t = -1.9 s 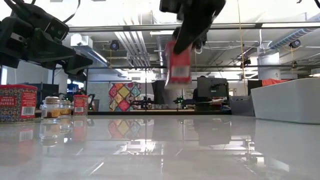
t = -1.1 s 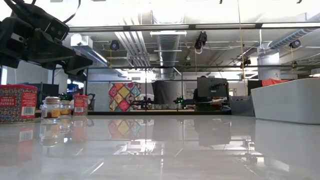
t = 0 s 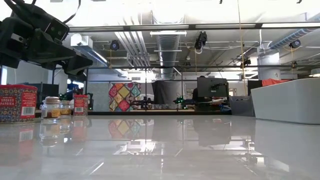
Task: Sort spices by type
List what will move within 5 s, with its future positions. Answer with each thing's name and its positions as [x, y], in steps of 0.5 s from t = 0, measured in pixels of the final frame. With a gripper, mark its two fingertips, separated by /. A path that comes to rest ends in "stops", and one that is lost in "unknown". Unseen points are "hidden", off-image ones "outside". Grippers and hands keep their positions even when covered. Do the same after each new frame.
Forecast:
robot's left gripper: [90, 63]/[74, 55] [90, 63]/[74, 55] [90, 63]/[74, 55] [90, 63]/[74, 55] [90, 63]/[74, 55] [90, 62]/[74, 55] [90, 62]/[74, 55] [97, 65]/[86, 60] [99, 71]/[94, 60] [98, 65]/[97, 52] [41, 73]/[40, 70]
robot's right gripper: outside outside outside outside outside outside/[215, 18] [176, 31]/[172, 46] [153, 27]/[159, 44] [140, 12]/[152, 36] [141, 14]/[152, 36] [143, 18]/[151, 36]

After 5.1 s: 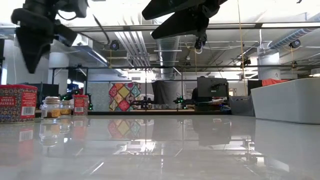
smoked paprika tin: [17, 104] [17, 104] [17, 104] [18, 104] [23, 104] [77, 103] [119, 103] [132, 103] stops
robot's left gripper: [31, 73]/[29, 69] [12, 73]/[6, 72] [0, 77]/outside outside [1, 92]/[1, 92] [55, 101]/[55, 101] [111, 85]/[111, 85] [109, 59]/[109, 59] [116, 43]/[116, 43] [92, 53]/[92, 53] [92, 67]/[92, 67]
robot's right gripper: [143, 19]/[152, 36] [144, 20]/[152, 38] [146, 23]/[153, 38] [146, 22]/[154, 39] [150, 27]/[156, 42] [151, 30]/[158, 45] [146, 43]/[155, 52] [125, 56]/[138, 64] [121, 71]/[134, 74] [116, 91]/[129, 92] [117, 90]/[127, 92]

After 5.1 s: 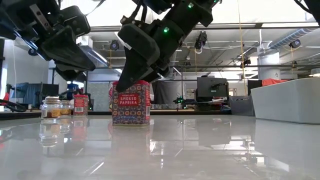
smoked paprika tin: [131, 103] [151, 60] [300, 3] hidden hidden hidden hidden hidden hidden hidden hidden
robot's left gripper: [92, 68]/[92, 68] [94, 56]/[94, 56] [117, 49]/[117, 49] [133, 48]/[133, 48] [138, 54]/[138, 54] [138, 49]/[138, 49] [139, 49]/[139, 49] [143, 41]/[143, 41] [139, 26]/[139, 26] [138, 30]/[138, 30] [138, 31]/[138, 31]
robot's right gripper: [118, 91]/[127, 92] [136, 42]/[142, 53] outside outside outside outside outside outside outside outside outside

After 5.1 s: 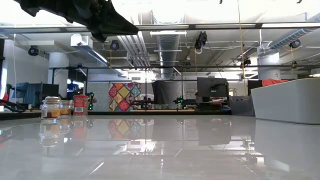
robot's left gripper: [137, 31]/[137, 31] [136, 38]/[136, 38] [135, 41]/[135, 41] [135, 42]/[135, 42] [135, 42]/[135, 42] [135, 42]/[135, 42] [132, 46]/[132, 46] [101, 76]/[106, 75] [81, 87]/[95, 89] [74, 93]/[90, 94] [77, 103]/[92, 103]
robot's right gripper: outside outside outside outside outside outside outside outside [255, 50]/[258, 50] [268, 60]/[265, 56] [285, 58]/[275, 54]

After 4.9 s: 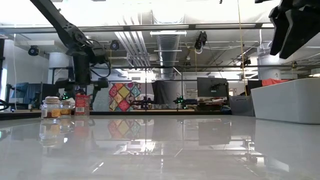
smoked paprika tin: [82, 105] [86, 105] [113, 99] [141, 75] [157, 85] [167, 96] [174, 102] stops
robot's left gripper: [78, 102]/[92, 101] [82, 106]/[91, 105] [113, 101]/[119, 101] [152, 73]/[155, 67] [161, 77]/[164, 71] [176, 93]/[179, 94] [173, 93]/[178, 97] [142, 58]/[147, 57] [110, 71]/[115, 61] [120, 77]/[125, 69] [134, 67]/[139, 60]
robot's right gripper: [283, 59]/[274, 56] [283, 46]/[275, 47] [279, 42]/[272, 44] [256, 31]/[251, 39] [195, 3]/[195, 17] [206, 24]/[202, 37] [204, 49]/[199, 57] [184, 38]/[184, 52] [166, 66]/[163, 71] [167, 80]/[163, 84] [169, 86]/[166, 88]

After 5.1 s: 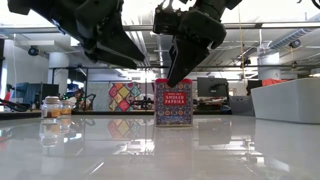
smoked paprika tin: [174, 102] [197, 71] [219, 40] [242, 9] hidden hidden hidden hidden hidden hidden hidden
robot's left gripper: [136, 66]/[142, 59] [116, 58]/[116, 50] [115, 46]/[114, 35] [118, 36]/[110, 19] [123, 18]/outside [126, 5]/outside [125, 7]/outside [123, 6]/outside [105, 0]/outside [101, 5]/outside [72, 55]/[66, 41]
robot's right gripper: [169, 87]/[167, 89] [175, 95]/[172, 96] [167, 78]/[165, 81] outside outside outside outside outside outside outside outside/[193, 3]

